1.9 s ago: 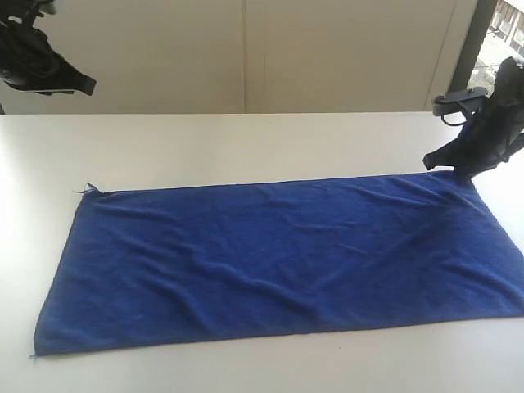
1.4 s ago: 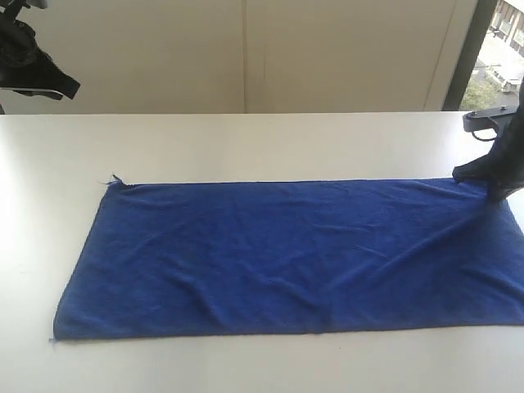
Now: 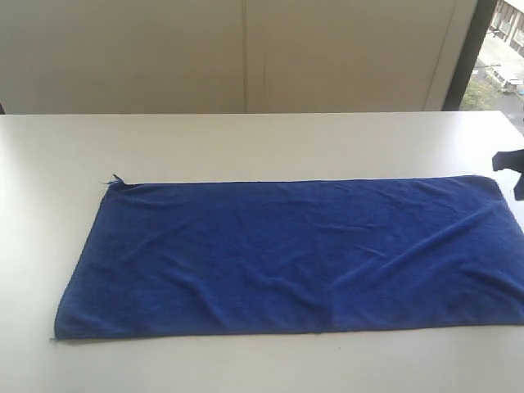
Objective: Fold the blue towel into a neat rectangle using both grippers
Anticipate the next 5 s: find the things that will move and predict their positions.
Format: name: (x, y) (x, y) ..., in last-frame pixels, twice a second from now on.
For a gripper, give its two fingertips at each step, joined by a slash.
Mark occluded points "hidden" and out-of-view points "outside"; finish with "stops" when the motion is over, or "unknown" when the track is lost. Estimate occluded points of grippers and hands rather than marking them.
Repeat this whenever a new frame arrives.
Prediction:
blue towel: (296, 259) (296, 259) (296, 259) (296, 259) (295, 259) (260, 262) (228, 261) (211, 261) (194, 262) stops
robot's right gripper: (514, 199)/outside (494, 231)/outside (502, 233)/(519, 234) (509, 234)/(510, 234) (486, 209)/(487, 209) (370, 204)/(371, 203) (218, 184)/(219, 183) (120, 197)/(121, 197) (95, 221)/(114, 214) (143, 176)/(171, 159) (283, 174)/(287, 172)

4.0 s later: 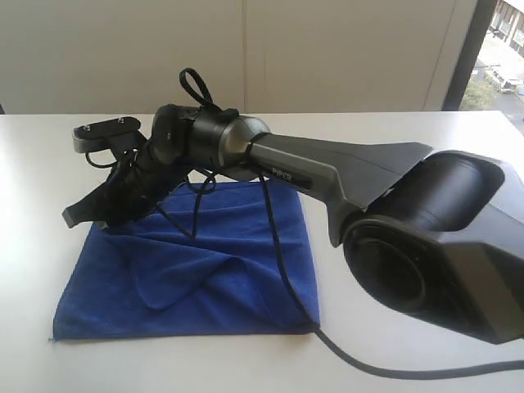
blue towel: (194, 262) (194, 262) (194, 262) (194, 262) (188, 266) (171, 280) (164, 298) (165, 304) (165, 304) (198, 285) (222, 278)
robot's right gripper: (95, 221)/(114, 214) (143, 176)/(171, 159) (283, 174)/(287, 172) (302, 231)/(302, 231) (293, 269)/(293, 269) (270, 330)/(270, 330) outside (194, 225)/(195, 225) (210, 228)/(210, 228) (254, 219)/(254, 219) (324, 224)/(324, 224)

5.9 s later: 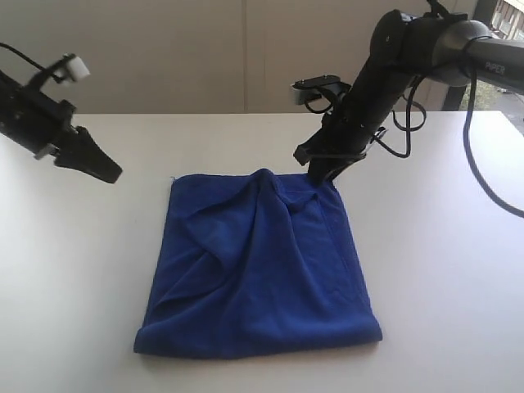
blue towel: (258, 271) (258, 271) (258, 271) (258, 271) (258, 271) (258, 271) (258, 269) (259, 264) (262, 232) (257, 226) (250, 220)
robot's left gripper: (121, 181)/(122, 181) (176, 200)/(188, 206) (187, 210)/(201, 216) (199, 213)/(210, 219) (204, 215)/(205, 216) (202, 187)/(203, 187) (200, 183)/(201, 184) (191, 174)/(192, 175) (173, 136)/(174, 138) (160, 126)/(161, 128) (123, 120)/(124, 122)
robot's right gripper: (309, 185)/(323, 179) (301, 184)/(318, 177) (301, 195)/(318, 188) (301, 195)/(318, 188) (301, 192)/(316, 184) (276, 202)/(289, 183) (291, 210)/(300, 196) (322, 164)/(323, 163) (339, 93)/(339, 92) (341, 106)/(342, 105) (328, 100)/(329, 99)

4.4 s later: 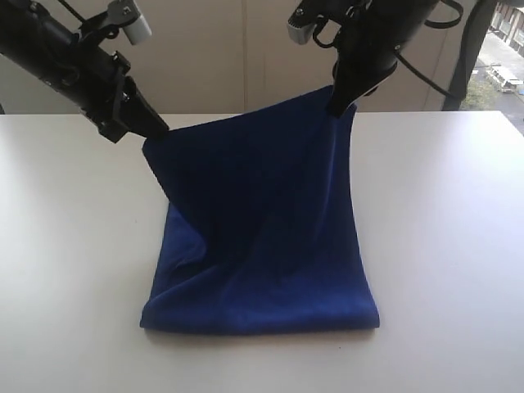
blue towel: (259, 228) (250, 220) (249, 221) (248, 222) (251, 226) (249, 222) (249, 232) (246, 247) (239, 257) (246, 267) (254, 267)
robot's left gripper: (163, 134)/(164, 136) (128, 129)/(129, 131) (110, 98)/(111, 99) (121, 147)/(122, 149) (143, 122)/(145, 124) (142, 127)/(143, 129) (102, 154)/(103, 156) (64, 170)/(65, 173) (44, 178)/(45, 182) (71, 183)/(73, 186) (122, 150)/(124, 153)
robot's right gripper: (340, 101)/(341, 100) (330, 112)/(330, 111) (351, 116)/(352, 115) (349, 116)/(350, 115) (345, 116)/(346, 115) (362, 109)/(362, 108) (405, 162)/(406, 161) (470, 169)/(471, 168) (471, 166)/(472, 165) (431, 183)/(432, 182) (377, 164)/(378, 163)

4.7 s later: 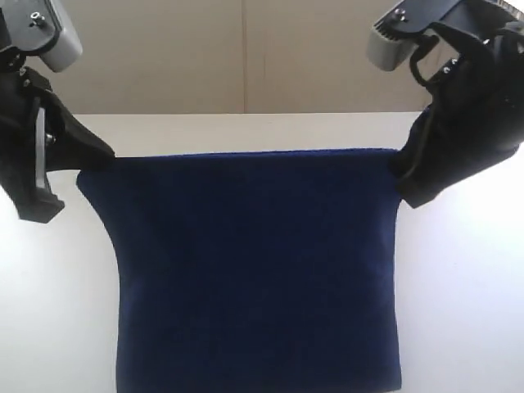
blue towel: (254, 271) (255, 265) (255, 259) (256, 253) (257, 256) (258, 262) (259, 267) (259, 270) stops
robot's left gripper: (97, 157)/(99, 160) (135, 153)/(137, 156) (150, 149)/(151, 151) (149, 140)/(151, 142) (157, 150)/(158, 152) (163, 156)/(165, 158) (168, 166)/(169, 168) (171, 166)/(173, 169) (159, 159)/(183, 191) (141, 143)/(144, 144) (188, 246)/(189, 247)
robot's right gripper: (406, 170)/(407, 169) (367, 169)/(368, 168) (367, 147)/(368, 146) (356, 153)/(357, 152) (345, 154)/(346, 154) (337, 164)/(337, 163) (332, 176)/(333, 175) (332, 181)/(334, 179) (333, 194)/(354, 180) (342, 134)/(356, 130) (319, 172)/(325, 167)

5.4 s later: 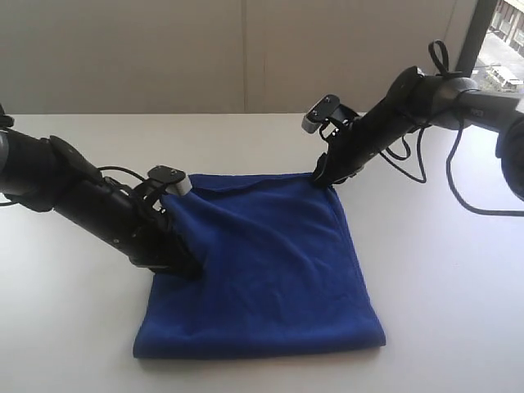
robot's left gripper: (198, 273)/(200, 274) (200, 276)/(201, 276) (200, 276)/(202, 277) (200, 276)/(202, 277) (200, 276)/(202, 277) (195, 223)/(197, 224) (195, 225)/(197, 226) (190, 241)/(192, 242) stops
robot's right gripper: (310, 185)/(317, 177) (315, 172)/(315, 172) (307, 174)/(319, 162) (306, 178)/(314, 172) (305, 171)/(309, 168) (333, 148)/(333, 148) (303, 179)/(310, 175) (302, 180)/(311, 175) (307, 176)/(315, 170) (305, 181)/(312, 177) (307, 176)/(308, 176)

